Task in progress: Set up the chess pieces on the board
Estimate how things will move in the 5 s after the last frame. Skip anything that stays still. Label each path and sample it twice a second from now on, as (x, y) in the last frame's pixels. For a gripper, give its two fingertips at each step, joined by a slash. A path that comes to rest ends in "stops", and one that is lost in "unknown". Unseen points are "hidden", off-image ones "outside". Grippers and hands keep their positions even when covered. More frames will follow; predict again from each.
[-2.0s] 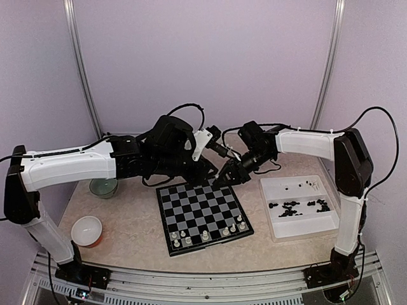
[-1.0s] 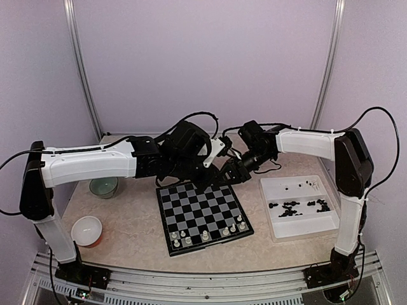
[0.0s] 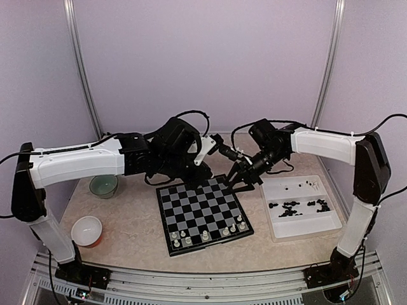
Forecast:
white pawn: (212, 176) (200, 210) (195, 226) (192, 233) stops
tall white chess piece: (315, 186) (315, 186) (315, 186) (315, 186) (315, 186) (315, 186) (315, 186) (315, 186) (313, 186) (306, 186) (299, 187)
robot's left gripper: (209, 174)/(210, 176) (196, 209)/(197, 210) (194, 224)/(195, 225) (192, 231)/(193, 232) (193, 224)/(197, 230) (215, 169)/(223, 175) (230, 163)/(238, 169) (227, 169)/(235, 175) stops
robot's right gripper: (228, 192)/(226, 184) (247, 190)/(248, 180) (249, 191)/(250, 181) (249, 191)/(250, 180) (251, 182)/(254, 171) (296, 140)/(302, 134) (308, 182)/(313, 179) (310, 185)/(314, 183) (307, 183)/(308, 182) (293, 183)/(295, 182) (293, 182)/(296, 180)

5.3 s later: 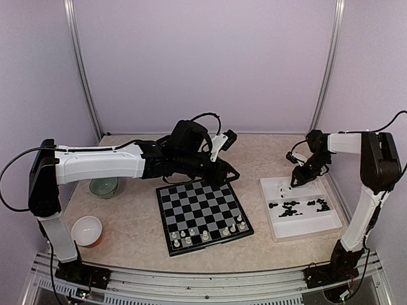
tall white chess piece: (294, 187) (292, 188) (292, 188) (298, 188) (299, 188) (292, 176) (280, 162) (264, 164) (261, 166) (256, 171) (237, 200)
robot's left gripper: (230, 171)/(238, 176) (233, 171)/(241, 176) (235, 173)/(243, 178) (235, 175)/(243, 179) (235, 176)/(242, 181) (234, 177)/(242, 182) (236, 159)/(244, 160) (253, 165)/(259, 163) (256, 164)/(261, 162) (258, 162)/(259, 162) (232, 181)/(235, 182)
robot's right gripper: (292, 185)/(299, 183) (289, 185)/(296, 183) (292, 188)/(300, 185) (299, 188)/(307, 185) (299, 187)/(305, 185) (303, 187)/(305, 187) (282, 170)/(283, 167) (263, 169)/(263, 165) (261, 173)/(261, 170) (261, 176)/(261, 168) (275, 197)/(277, 187)

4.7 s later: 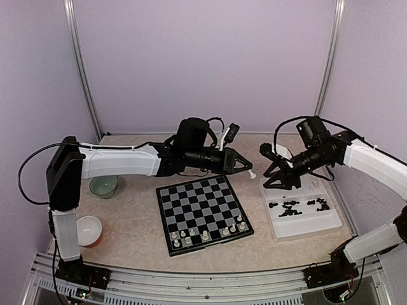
tall white chess piece: (252, 174) (223, 222) hidden hidden hidden hidden (216, 232) stops
robot's left gripper: (249, 167)/(251, 167) (226, 213)/(228, 216) (217, 223)/(219, 226) (216, 227)/(218, 231) (217, 227)/(220, 231) (214, 223)/(220, 232) (230, 181)/(240, 190) (234, 176)/(244, 184) (234, 176)/(244, 183) (237, 173)/(247, 180) (241, 145)/(253, 151)
robot's right gripper: (265, 185)/(266, 175) (277, 204)/(280, 195) (277, 197)/(280, 188) (277, 198)/(280, 188) (277, 198)/(280, 188) (287, 174)/(291, 167) (310, 182)/(314, 179) (311, 192)/(316, 189) (309, 187)/(314, 185) (307, 183)/(309, 183) (286, 140)/(286, 141)

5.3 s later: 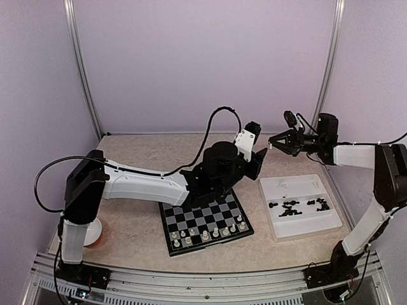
white pawn: (270, 146) hidden hidden hidden (244, 141) hidden hidden (188, 211) (196, 207) (219, 207) (231, 213)
robot's left gripper: (252, 144)/(265, 150) (253, 144)/(266, 151) (257, 142)/(267, 148) (261, 144)/(262, 145) (253, 147)/(254, 148) (201, 193)/(203, 193) (185, 213)/(186, 214) (183, 208)/(190, 211) (188, 210)/(189, 211) (220, 204)/(221, 205) (230, 214)/(231, 214)
robot's right gripper: (270, 140)/(270, 142) (263, 136)/(262, 138) (263, 137)/(262, 139) (262, 137)/(261, 139) (287, 128)/(288, 128) (288, 139)/(291, 137) (288, 143)/(291, 140) stops

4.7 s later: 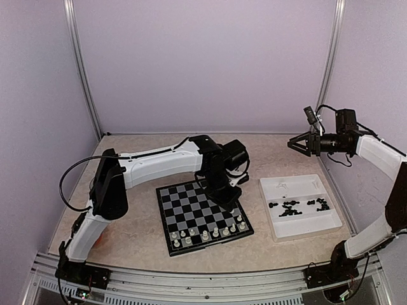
white pawn: (231, 211) (230, 215) (230, 219) stops
white pawn: (283, 185) (283, 185) (283, 185) (283, 185) (283, 185) (283, 185) (283, 185) (282, 185) (281, 185) (279, 182) (273, 173)
robot's left gripper: (229, 210)/(230, 211) (230, 215)/(231, 215) (228, 221)/(229, 222) (226, 220)/(230, 222) (230, 201)/(235, 204) (240, 131)/(256, 142) (241, 141)/(257, 150) (241, 143)/(257, 152) (242, 145)/(258, 154) (250, 157)/(264, 166) (252, 158)/(260, 159)
robot's right gripper: (289, 144)/(291, 142) (289, 145)/(291, 142) (289, 146)/(291, 143) (289, 146)/(291, 143) (293, 154)/(298, 149) (293, 187)/(297, 184) (285, 191)/(289, 188) (286, 189)/(290, 186) (283, 187)/(284, 186) (287, 171)/(288, 170) (276, 170)/(276, 168)

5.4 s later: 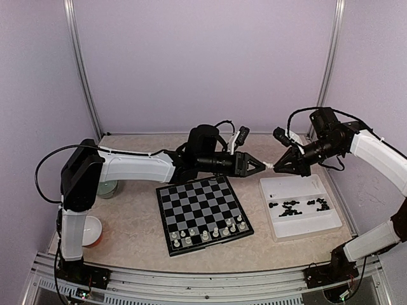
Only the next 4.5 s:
white pawn: (269, 166) (269, 167) (269, 168) (251, 173) (234, 188) (224, 208) (216, 225) (212, 227) (221, 222) (223, 223)
robot's left gripper: (260, 168)/(264, 168) (262, 168)/(266, 168) (264, 167)/(265, 167) (251, 165)/(252, 165) (216, 207)/(218, 208) (217, 220)/(219, 222) (219, 218)/(222, 222) (214, 222)/(216, 225) (220, 218)/(221, 219) (221, 221)/(222, 222)
robot's right gripper: (275, 170)/(275, 168) (274, 171)/(274, 169) (273, 172)/(273, 170) (278, 180)/(278, 179) (278, 182)/(278, 180) stops

